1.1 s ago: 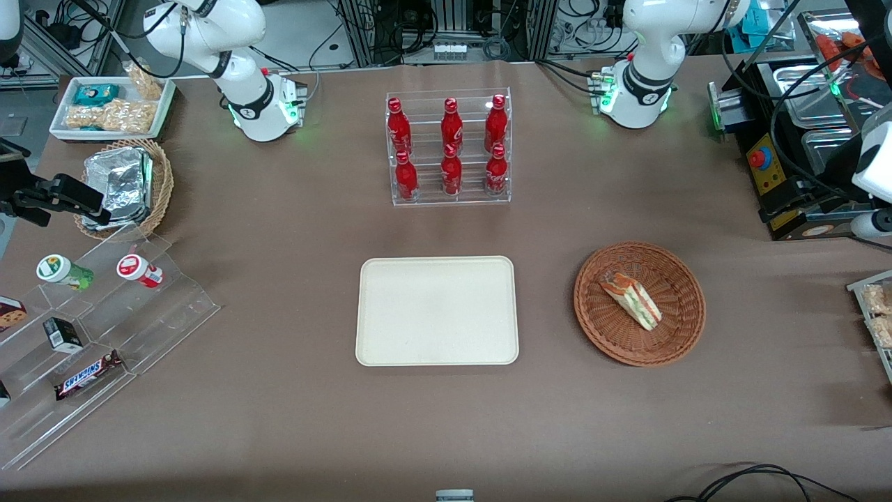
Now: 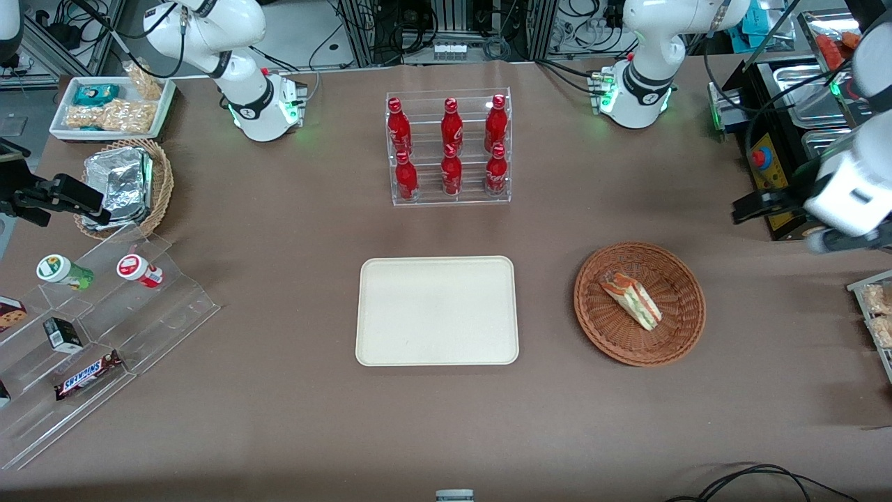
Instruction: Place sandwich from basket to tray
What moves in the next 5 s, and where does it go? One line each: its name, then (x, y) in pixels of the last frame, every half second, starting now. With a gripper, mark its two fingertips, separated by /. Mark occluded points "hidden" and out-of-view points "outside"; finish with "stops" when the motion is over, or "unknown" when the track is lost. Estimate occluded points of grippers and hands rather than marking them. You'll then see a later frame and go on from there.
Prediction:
wrapped sandwich: (631, 300) (631, 300) (631, 300) (631, 300) (628, 300) (601, 299) (531, 305) (461, 310) (436, 312) stops
gripper: (735, 219)/(787, 212) (669, 261)/(714, 254) (635, 296)/(662, 268) (617, 301)/(633, 271) (627, 292)/(633, 282) (588, 288)/(592, 283) (475, 293)/(481, 291) (439, 288)/(444, 287) (432, 292)/(438, 291) (417, 292)/(449, 285) (464, 256)/(509, 242)

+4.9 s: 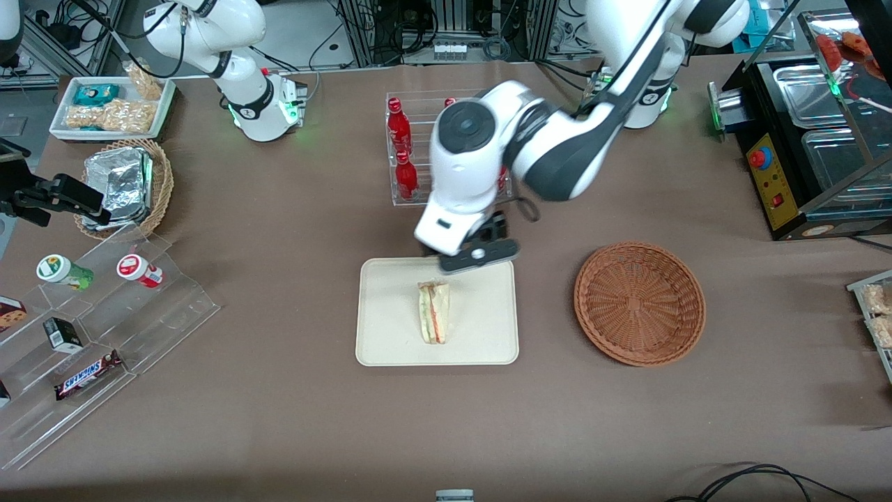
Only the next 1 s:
gripper: (441, 259)/(486, 248) (548, 271)/(592, 254) (649, 248)/(697, 237)

